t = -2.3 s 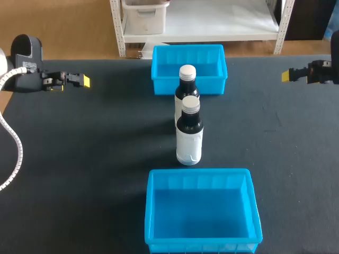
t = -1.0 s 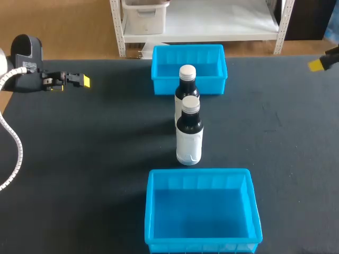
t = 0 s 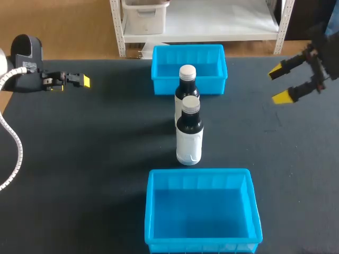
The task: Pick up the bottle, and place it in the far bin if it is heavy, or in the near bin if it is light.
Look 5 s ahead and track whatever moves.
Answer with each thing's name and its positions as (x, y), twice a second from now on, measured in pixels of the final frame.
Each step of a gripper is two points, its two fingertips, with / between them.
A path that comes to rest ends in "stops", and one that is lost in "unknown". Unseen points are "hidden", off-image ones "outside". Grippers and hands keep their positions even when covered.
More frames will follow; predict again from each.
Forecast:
dark bottle with white cap and label: (190, 132) (190, 132) (190, 132) (190, 132) (190, 132) (190, 132) (190, 132) (193, 128) (206, 117) (228, 104) (248, 101)
robot's right gripper: (273, 100)/(269, 78) (245, 120)/(241, 95) (223, 126)/(220, 101) (205, 128)/(203, 104) (192, 128)/(190, 105) (187, 129)/(185, 107) (186, 123)/(185, 111) (187, 120)/(187, 109) (200, 106)/(200, 95) (224, 93)/(225, 82) (248, 92)/(246, 80)

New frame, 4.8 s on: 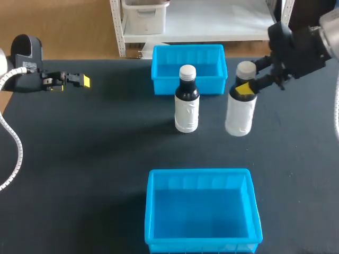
dark bottle with white cap and label: (242, 100) (257, 102) (250, 110) (222, 137) (197, 163) (182, 182) (181, 192) (178, 193) (179, 195) stops
robot's right gripper: (238, 90)/(238, 79) (262, 92)/(256, 79) (258, 95)/(248, 83) (225, 122)/(213, 108) (195, 160)/(182, 145) (181, 173)/(169, 158) (181, 186)/(170, 171) (176, 187)/(166, 173) (181, 193)/(162, 165) (214, 162)/(197, 135) (231, 112)/(224, 90)

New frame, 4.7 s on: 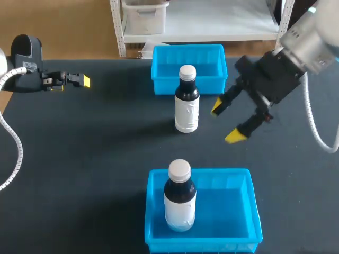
dark bottle with white cap and label: (187, 100) (187, 100) (187, 100) (187, 100) (187, 100) (187, 101) (194, 98) (213, 93) (238, 95) (262, 98) (264, 121)
robot's right gripper: (226, 141)/(213, 116) (223, 103)/(219, 82) (203, 93)/(202, 74) (190, 93)/(188, 74) (186, 97)/(184, 78) (183, 96)/(181, 82) (185, 90)/(184, 81) (212, 75)/(212, 66) (248, 67)/(247, 57) (274, 75)/(265, 63) (268, 106)/(255, 93)

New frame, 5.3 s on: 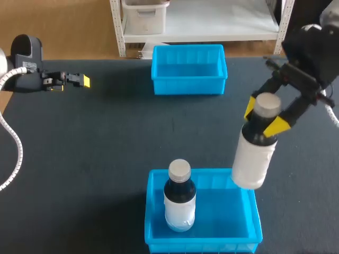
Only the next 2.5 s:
dark bottle with white cap and label: (256, 143) (243, 173) (231, 182) (228, 185) (225, 188) (222, 191)
robot's right gripper: (262, 132)/(246, 119) (249, 165)/(233, 150) (236, 176)/(220, 162) (230, 185)/(215, 171) (229, 187)/(215, 174) (239, 194)/(209, 166)

